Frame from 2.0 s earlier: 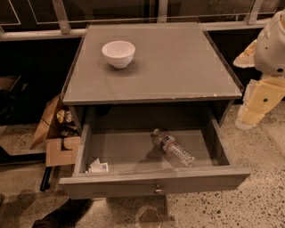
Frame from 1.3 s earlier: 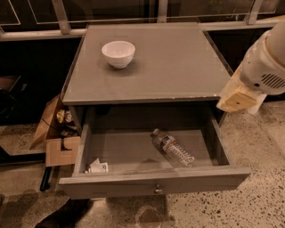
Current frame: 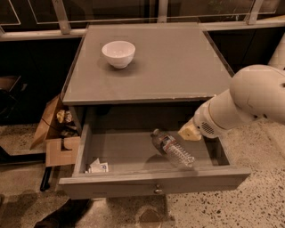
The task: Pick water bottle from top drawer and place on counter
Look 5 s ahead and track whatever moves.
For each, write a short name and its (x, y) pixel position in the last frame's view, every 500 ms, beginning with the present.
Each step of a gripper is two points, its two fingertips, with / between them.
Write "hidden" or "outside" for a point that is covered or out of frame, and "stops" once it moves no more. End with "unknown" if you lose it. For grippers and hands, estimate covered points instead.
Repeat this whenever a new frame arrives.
clear plastic water bottle: (174, 148) (174, 148) (174, 148) (174, 148) (174, 148) (174, 148) (174, 148) (174, 148) (174, 148) (173, 148) (171, 142)
robot gripper with yellow fingers: (182, 136)/(179, 131) (181, 138)/(179, 133) (179, 142)/(176, 137) (174, 148)/(176, 140) (167, 155)/(178, 141) (162, 161)/(181, 142) (162, 163)/(182, 144) (163, 164)/(182, 146) (166, 161)/(182, 147) (169, 159)/(181, 148) (169, 153)/(179, 140)

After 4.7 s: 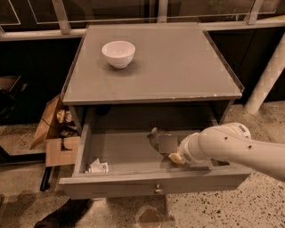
clear plastic water bottle: (173, 148) (170, 139) (169, 126) (169, 117) (168, 116) (171, 117) (174, 112) (175, 100) (170, 81) (168, 69) (170, 72)
robot gripper with yellow fingers: (171, 159)/(181, 148) (168, 150)/(178, 136) (169, 137)/(178, 121) (171, 128)/(179, 110) (170, 128)/(178, 110) (173, 129)/(179, 110) (177, 124)/(182, 104) (178, 112)/(183, 92) (175, 92)/(179, 74) (172, 79)/(176, 63) (173, 83)/(178, 66)

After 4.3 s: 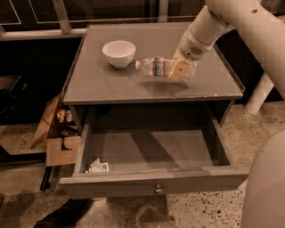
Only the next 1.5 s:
clear plastic water bottle: (167, 68) (169, 71) (169, 74) (170, 75)
robot gripper with yellow fingers: (172, 78)/(176, 62) (173, 82)/(177, 65) (172, 85)/(178, 69) (172, 86)/(178, 68)

